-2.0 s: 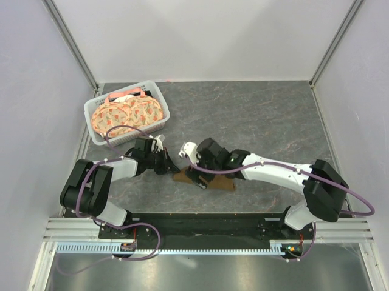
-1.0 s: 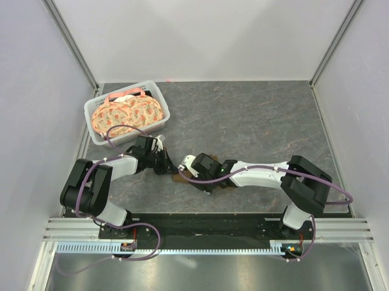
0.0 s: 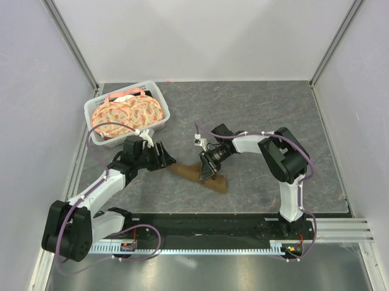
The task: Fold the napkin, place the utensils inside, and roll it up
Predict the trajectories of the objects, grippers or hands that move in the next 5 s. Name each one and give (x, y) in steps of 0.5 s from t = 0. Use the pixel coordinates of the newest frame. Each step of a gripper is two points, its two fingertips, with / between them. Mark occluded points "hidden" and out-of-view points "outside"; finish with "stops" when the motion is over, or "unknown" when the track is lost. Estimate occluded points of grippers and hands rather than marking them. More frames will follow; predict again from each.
robot's left gripper: (166, 163)/(175, 161) (173, 163)/(179, 162) (179, 162)/(179, 162) (180, 163)/(180, 163) (179, 164)/(179, 164) (181, 164)/(181, 164) (180, 165)/(180, 165) (179, 165)/(181, 164) (161, 160)/(173, 157) (166, 165)/(176, 164) (174, 167)/(177, 167)
robot's right gripper: (200, 181)/(201, 180) (200, 180)/(201, 180) (201, 176)/(207, 172) (211, 178)/(221, 167) (215, 183)/(221, 178) (206, 180)/(217, 165) (201, 185)/(209, 170) (203, 183)/(209, 171) (200, 182)/(203, 178) (200, 185)/(202, 183) (200, 184)/(202, 184)

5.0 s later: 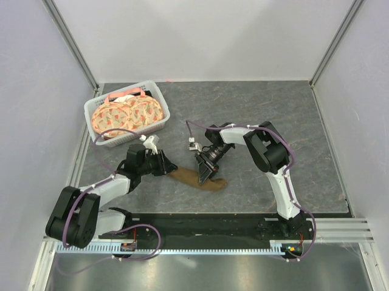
rolled brown napkin: (197, 179) (199, 175) (201, 174) (202, 172) (201, 173) (201, 175) (202, 175) (204, 176) (204, 177) (221, 160) (232, 153)
robot's left gripper: (174, 167)/(177, 167) (177, 164)/(177, 164) (181, 163)/(181, 163) (176, 162)/(184, 160) (168, 160)/(178, 158) (175, 159)/(183, 157) (183, 159)/(183, 159) (184, 159)/(184, 159) (181, 160)/(188, 157) (170, 143)/(182, 137) (159, 137)/(171, 134)
robot's right gripper: (200, 184)/(202, 184) (199, 171)/(205, 168) (199, 181)/(207, 164) (204, 182)/(209, 173) (204, 177)/(206, 175) (204, 181)/(206, 181) (204, 175)/(212, 171) (197, 180)/(207, 164) (200, 182)/(206, 172) (215, 164)/(222, 161) (242, 147)/(250, 147)

